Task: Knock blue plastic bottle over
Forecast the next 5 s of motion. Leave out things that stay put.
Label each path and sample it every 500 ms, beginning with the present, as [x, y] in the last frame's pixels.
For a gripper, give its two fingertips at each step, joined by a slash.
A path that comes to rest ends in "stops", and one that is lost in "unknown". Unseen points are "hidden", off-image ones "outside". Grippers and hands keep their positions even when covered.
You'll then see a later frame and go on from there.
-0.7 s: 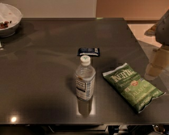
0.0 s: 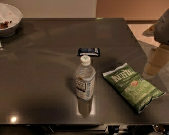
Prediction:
clear plastic bottle with blue label: [85, 80] [85, 80] [85, 80] [85, 80] [85, 80] [85, 80] [85, 80] [86, 78] [86, 70] [86, 63] [83, 61]
robot gripper: [146, 77]/[143, 34] [133, 77]/[130, 36] [121, 80]/[118, 39] [109, 86]/[106, 44] [96, 97]/[92, 51] [90, 94]/[88, 57] [84, 90]/[84, 64] [79, 85]/[82, 67] [81, 76]/[82, 60] [81, 68]/[81, 53] [79, 67]/[78, 52]

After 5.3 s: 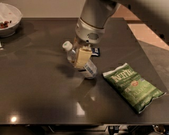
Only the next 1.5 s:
clear plastic bottle with blue label: [81, 61] [79, 63] [79, 64] [75, 66]
robot gripper: [77, 67]/[76, 53] [76, 69]/[74, 55] [76, 71]/[72, 57] [76, 79]/[69, 57]

